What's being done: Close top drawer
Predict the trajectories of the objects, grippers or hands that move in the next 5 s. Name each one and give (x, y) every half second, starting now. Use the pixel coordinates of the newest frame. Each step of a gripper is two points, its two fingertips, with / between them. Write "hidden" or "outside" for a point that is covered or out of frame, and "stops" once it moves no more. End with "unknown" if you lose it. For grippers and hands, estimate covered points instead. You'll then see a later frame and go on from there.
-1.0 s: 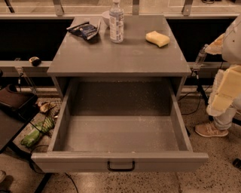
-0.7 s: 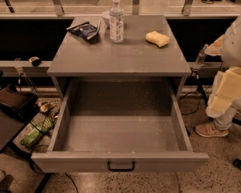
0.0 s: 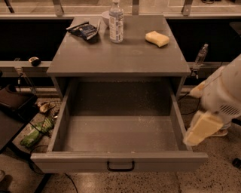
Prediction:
grey top drawer with black handle: (120, 125) (120, 125) (120, 125) (120, 125) (120, 125) (120, 125) (120, 124) (121, 121) (121, 116) (121, 111) (120, 104)
white gripper with yellow fingers: (191, 93)/(187, 141) (183, 136)/(179, 154) (184, 172)/(183, 177) (183, 190)/(183, 191) (173, 182)/(172, 189) (163, 171)/(162, 179) (158, 168)/(156, 176) (157, 165)/(155, 174) (156, 162)/(154, 170) (154, 152)/(152, 160) (152, 146)/(150, 153)

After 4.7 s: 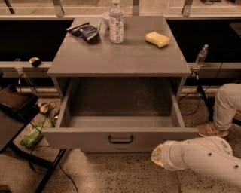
grey top drawer with black handle: (120, 108) (120, 102) (120, 98) (120, 95) (120, 91) (120, 87) (120, 83) (120, 81) stops
white gripper with yellow fingers: (153, 151)/(151, 159) (152, 143)/(150, 151) (153, 134)/(151, 141) (155, 125)/(153, 131) (157, 117)/(155, 123) (157, 109)/(156, 116) (158, 102)/(156, 108) (158, 98)/(156, 103) stops

